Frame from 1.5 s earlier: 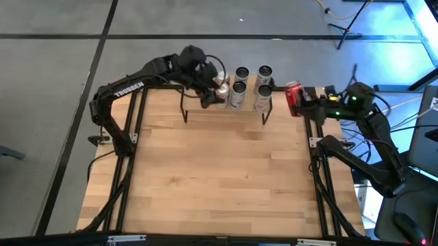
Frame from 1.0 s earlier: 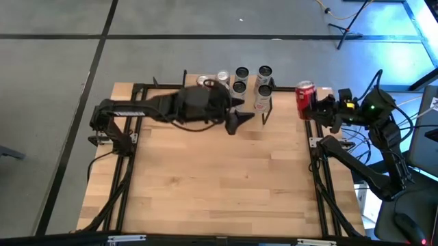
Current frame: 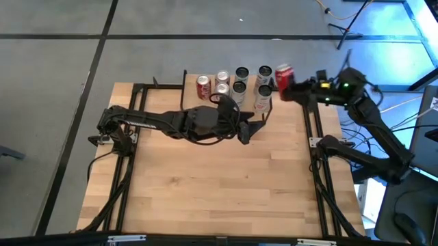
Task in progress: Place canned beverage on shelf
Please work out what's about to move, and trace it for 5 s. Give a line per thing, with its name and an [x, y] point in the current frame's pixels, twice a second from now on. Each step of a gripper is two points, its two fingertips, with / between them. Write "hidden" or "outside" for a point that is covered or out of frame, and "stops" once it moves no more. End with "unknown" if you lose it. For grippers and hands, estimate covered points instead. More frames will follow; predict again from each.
dark red soda can: [285, 83] [270, 90] [256, 98] [242, 104] [237, 108] [235, 114] [226, 138] [222, 159] [220, 174] [222, 179] [221, 182]
robot's left gripper: [255, 113]/[265, 121] [253, 114]/[262, 123] [222, 102]/[235, 108] [232, 106]/[245, 112] [227, 100]/[242, 107] [235, 103]/[246, 110] [230, 120]/[237, 134] [227, 157]/[226, 171] [226, 169]/[223, 182] [230, 173]/[227, 186] [230, 179]/[227, 192]
robot's right gripper: [287, 93]/[288, 87] [260, 108]/[262, 99] [255, 119]/[259, 107] [241, 120]/[247, 108] [238, 124]/[242, 111] [235, 127]/[239, 113] [255, 152]/[251, 134] [249, 169]/[249, 154] [239, 184]/[242, 169] [232, 189]/[235, 175] [232, 190]/[236, 176]

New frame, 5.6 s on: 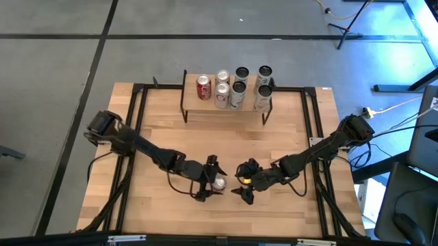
dark red soda can: [218, 184] [218, 184] [218, 184] [218, 184] [218, 184] [220, 183] [217, 165] [210, 135] [204, 106] [204, 96] [204, 95]
robot's left gripper: [228, 177]/[224, 194] [205, 170]/[203, 186] [203, 173]/[211, 180] [211, 172]/[224, 180] [214, 177]/[227, 184] [216, 177]/[225, 186] [218, 168]/[223, 179] [208, 113]/[210, 124] [204, 93]/[205, 103] [205, 87]/[205, 98] [204, 84]/[205, 97]
robot's right gripper: [232, 190]/[236, 176] [239, 188]/[242, 173] [261, 182]/[262, 165] [271, 181]/[271, 164] [272, 180]/[272, 163] [271, 179]/[271, 162] [267, 179]/[267, 162] [260, 151]/[264, 135] [257, 141]/[264, 128] stops

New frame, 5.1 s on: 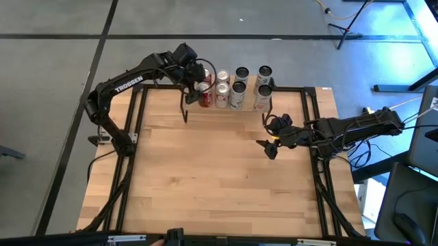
robot's left gripper: [204, 84]/[206, 97] [202, 72]/[205, 86] [206, 109]/[206, 115] [201, 128]/[201, 130] [204, 140]/[204, 141] [191, 141]/[191, 143] [179, 136]/[179, 137] [174, 138]/[174, 139] stops
robot's right gripper: [257, 141]/[265, 128] [257, 140]/[265, 128] [264, 136]/[267, 127] [281, 132]/[281, 132] [285, 138]/[285, 136] [283, 147]/[283, 146] [282, 149]/[282, 148] [281, 151]/[280, 150] [279, 149]/[279, 148] [278, 145]/[278, 144] [279, 145]/[278, 144]

